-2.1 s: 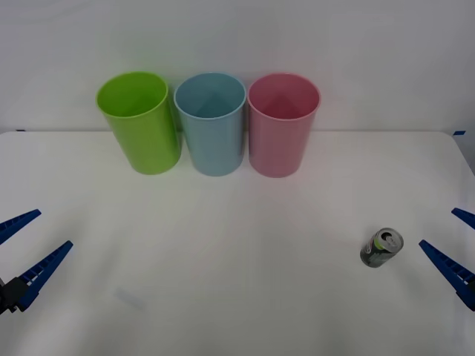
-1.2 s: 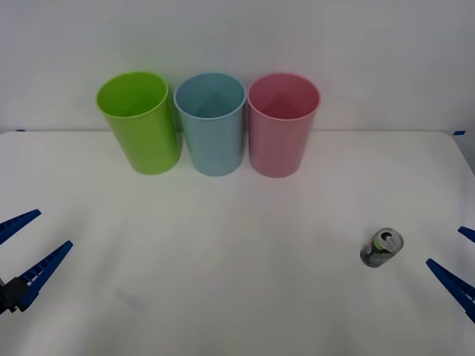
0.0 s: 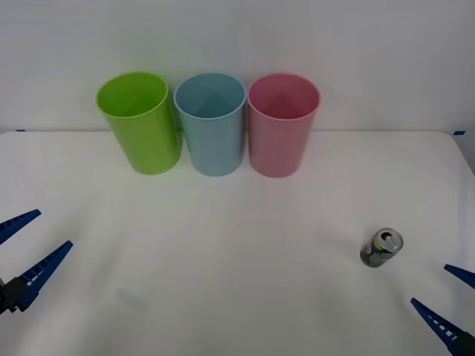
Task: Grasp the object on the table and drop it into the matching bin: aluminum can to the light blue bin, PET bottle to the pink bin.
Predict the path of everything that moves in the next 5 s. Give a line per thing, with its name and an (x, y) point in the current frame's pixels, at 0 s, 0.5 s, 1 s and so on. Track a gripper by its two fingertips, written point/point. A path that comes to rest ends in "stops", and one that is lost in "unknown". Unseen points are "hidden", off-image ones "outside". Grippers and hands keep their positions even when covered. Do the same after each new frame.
aluminum can: (381, 248) (381, 248) (381, 248) (381, 248) (381, 248) (381, 248) (381, 248) (378, 245) (372, 241) (363, 228) (352, 208)
robot's right gripper: (418, 298)/(449, 268) (400, 297)/(429, 268) (386, 288)/(413, 262) (368, 276)/(397, 252) (354, 263)/(385, 242) (347, 254)/(379, 234) (344, 251)/(377, 231) (352, 246)/(372, 234) (359, 239)/(361, 238) (350, 221)/(351, 220) (338, 205)/(340, 203)

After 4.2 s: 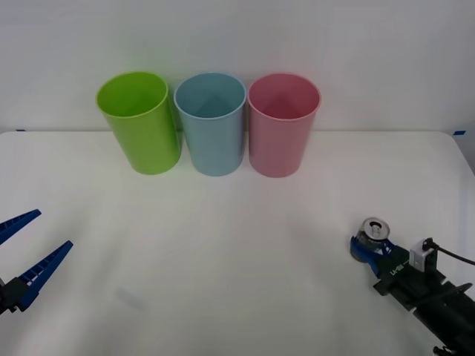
aluminum can: (370, 240) (359, 220) (348, 200) (336, 179) (316, 138) (295, 96) (268, 65) (235, 54) (210, 51) (200, 50) (202, 94)
robot's right gripper: (357, 233)/(359, 232) (345, 213)/(346, 212) (334, 200)/(336, 199) (319, 174)/(320, 173) (301, 129)/(302, 128) (281, 88)/(282, 86) (250, 61)/(252, 60) (219, 51)/(221, 50) (199, 48)/(201, 48) (187, 47)/(189, 46) (181, 50)/(200, 42)

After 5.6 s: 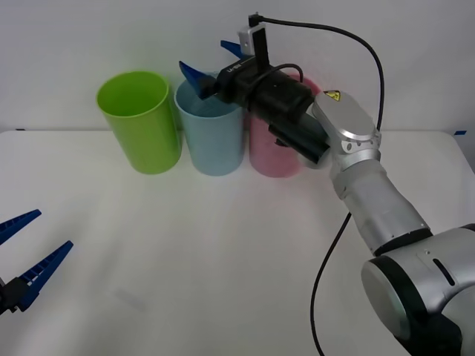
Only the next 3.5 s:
robot's right gripper: (182, 61)/(219, 43) (199, 75)/(235, 54) (227, 100)/(261, 74) (261, 120)/(295, 94) (308, 145)/(343, 120) (354, 180)/(390, 154) (393, 223)/(428, 194) (417, 251)/(453, 222)

